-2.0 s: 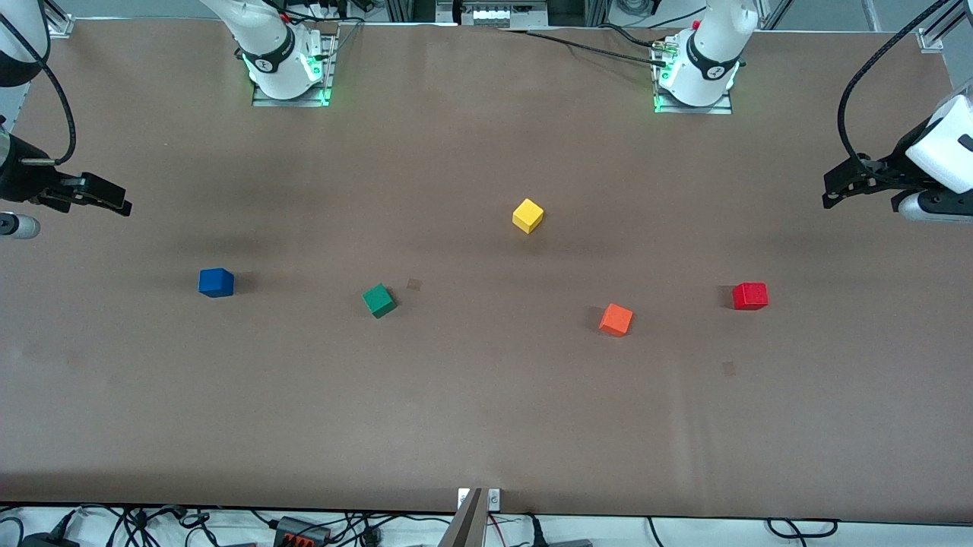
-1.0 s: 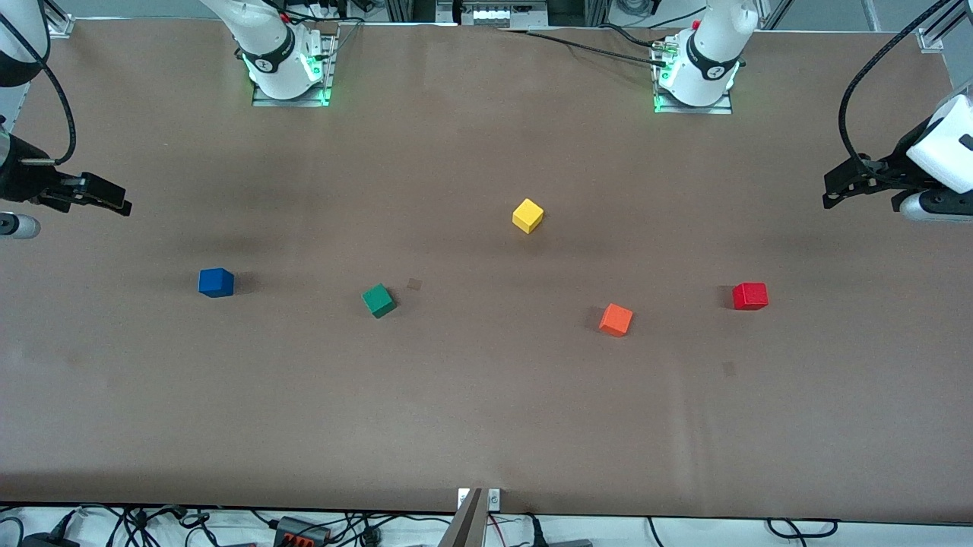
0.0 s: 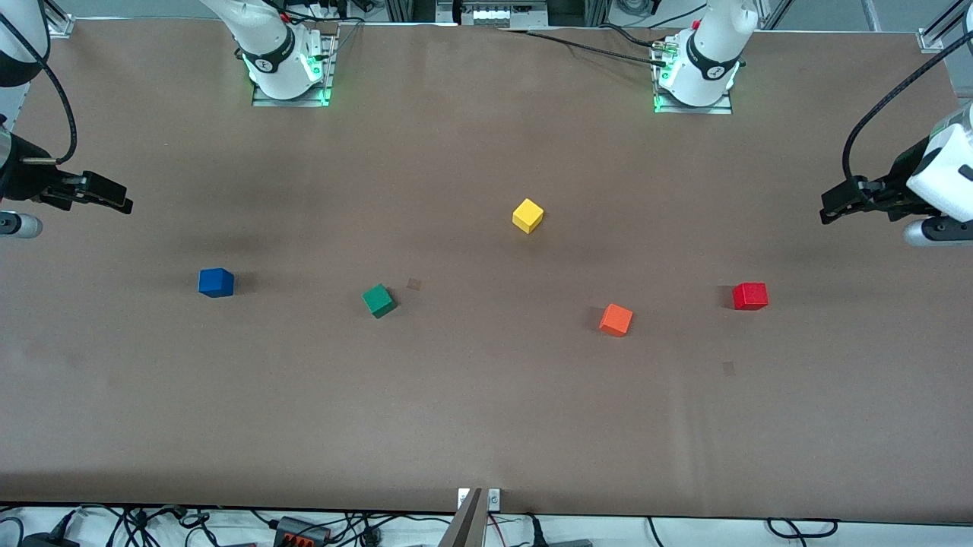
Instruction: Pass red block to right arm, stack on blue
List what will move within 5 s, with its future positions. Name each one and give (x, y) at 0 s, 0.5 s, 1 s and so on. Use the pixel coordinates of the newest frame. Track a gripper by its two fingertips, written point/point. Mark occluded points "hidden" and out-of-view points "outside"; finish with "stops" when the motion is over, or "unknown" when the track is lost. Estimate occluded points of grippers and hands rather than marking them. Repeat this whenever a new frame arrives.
red block: (750, 296) (750, 296) (750, 296) (750, 296) (750, 296) (750, 296) (750, 296) (748, 297) (776, 298) (766, 294) (698, 271)
robot's left gripper: (823, 218)/(885, 216) (812, 242)/(867, 242) (776, 283)/(822, 284) (745, 293)/(787, 295) (741, 291)/(781, 294) (733, 298)/(773, 301) (735, 299)/(763, 300) (735, 300)/(759, 300) (756, 300)/(782, 302) (758, 289)/(785, 300) (686, 252)/(696, 280)
robot's right gripper: (72, 205)/(127, 208) (72, 205)/(127, 208) (72, 205)/(127, 208) (72, 205)/(127, 208) (72, 204)/(127, 208) (72, 204)/(127, 208) (72, 204)/(127, 208) (72, 204)/(127, 208) (72, 204)/(127, 207) (76, 205)/(131, 208) (122, 222)/(167, 222)

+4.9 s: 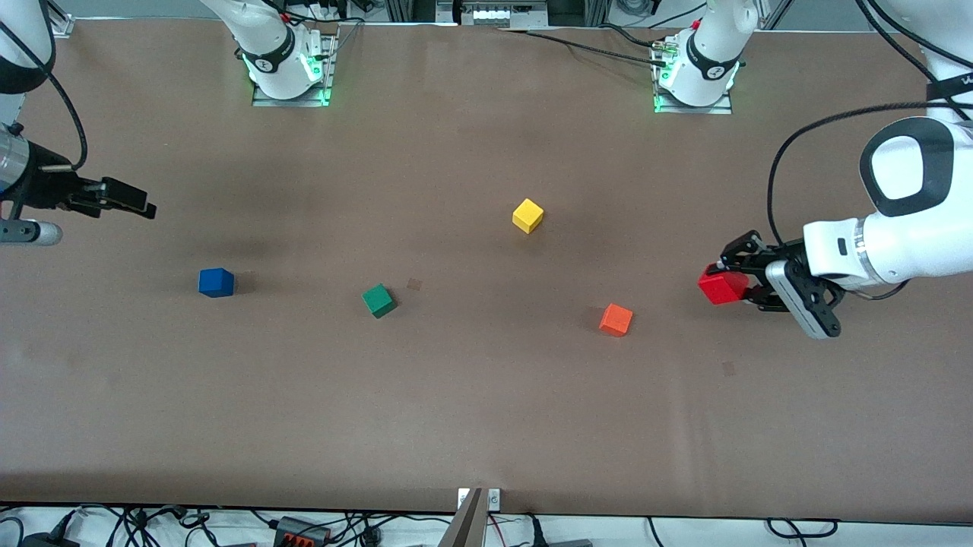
red block: (724, 284) (636, 238) (549, 237) (465, 240) (451, 242) (449, 243) stops
robot's left gripper: (705, 271)/(722, 294) (633, 219)/(631, 252) (545, 222)/(541, 256) (455, 229)/(456, 261) (443, 230)/(444, 262) stops
robot's right gripper: (103, 213)/(152, 214) (181, 238)/(212, 237) (264, 245)/(273, 243) (338, 242)/(339, 235) (367, 241)/(366, 237) (392, 240)/(392, 233) (420, 245)/(418, 236) (441, 255)/(440, 246) (446, 255)/(445, 246) stops

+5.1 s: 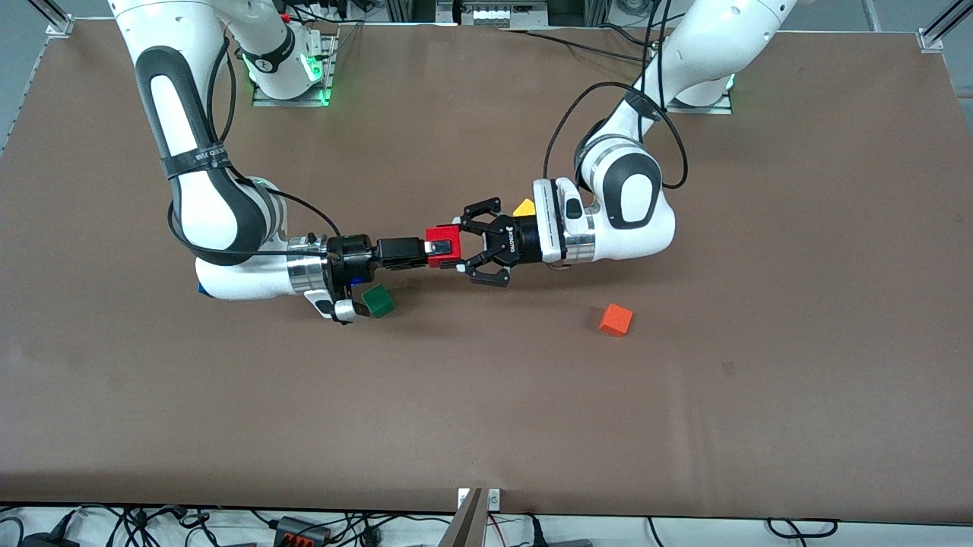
red block: (444, 246) (443, 247) (441, 248) (412, 251) (338, 258) (271, 263) (208, 262) (197, 263) (198, 267) stops
robot's left gripper: (436, 233)/(439, 264) (436, 233)/(440, 266) (455, 235)/(461, 286) (537, 240)/(532, 293) (597, 210)/(579, 263) (636, 177)/(627, 231) (658, 160)/(690, 204) (745, 205)/(802, 220) (774, 204)/(833, 202) (796, 182)/(859, 186) (795, 179)/(858, 185)
robot's right gripper: (450, 251)/(450, 246) (450, 250)/(450, 244) (450, 250)/(449, 244) (422, 255)/(422, 249) (321, 267)/(326, 261) (267, 265)/(281, 259) (194, 265)/(216, 259) (185, 265)/(209, 261) (184, 271)/(209, 268) stops

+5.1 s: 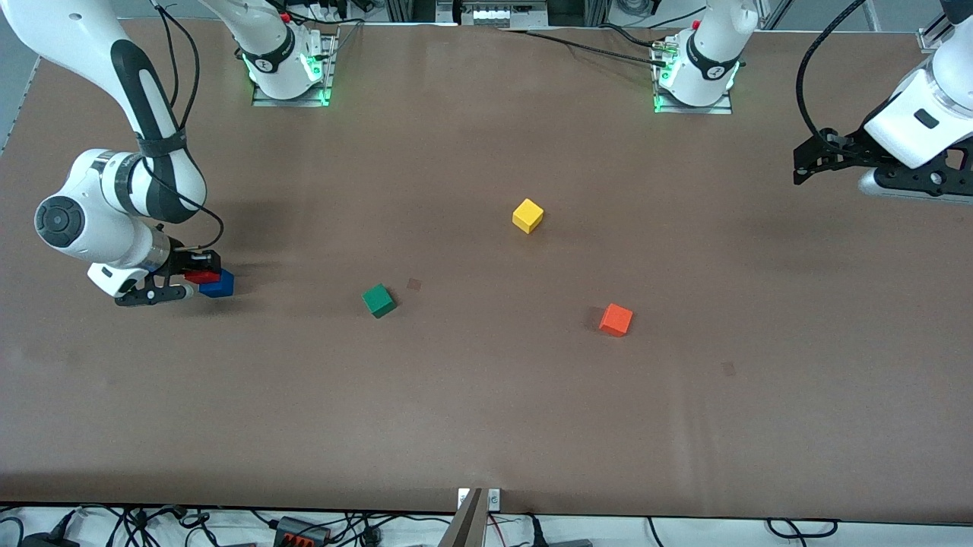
robot's left gripper: (797, 179)/(859, 185) (801, 182)/(864, 188) (803, 184)/(866, 190) (804, 185)/(867, 191) (804, 182)/(867, 188) (815, 184)/(878, 189) stops
robot's right gripper: (191, 272)/(215, 269) (190, 273)/(214, 271) (186, 278)/(210, 275) (190, 277)/(214, 275) (175, 279)/(215, 276) (134, 263)/(181, 264) (72, 268)/(128, 269) (59, 256)/(115, 261) (36, 247)/(94, 253) (31, 243)/(89, 249) (48, 217)/(105, 223)

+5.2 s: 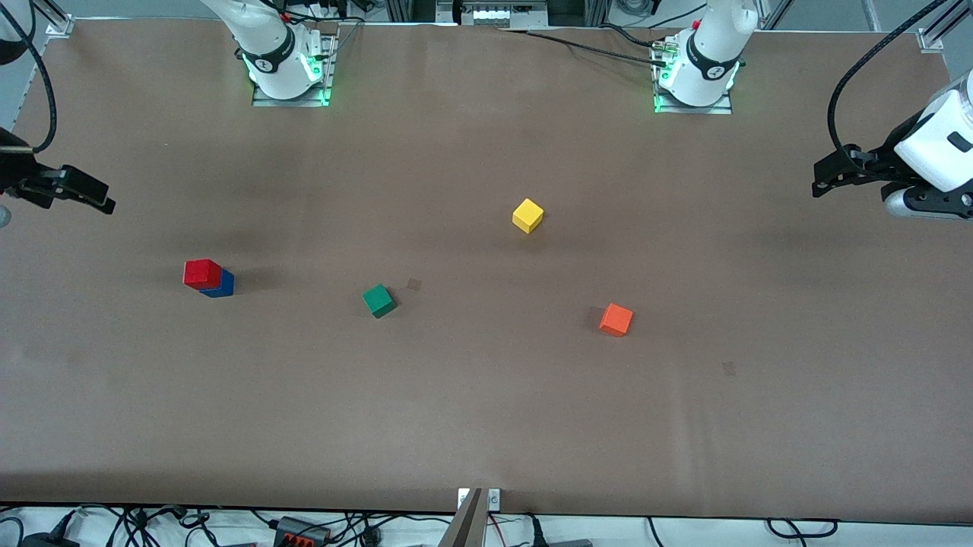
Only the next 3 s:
robot's right gripper: (53, 203)/(109, 208) (66, 185)/(121, 190) (63, 189)/(118, 194) (60, 197)/(117, 201) stops

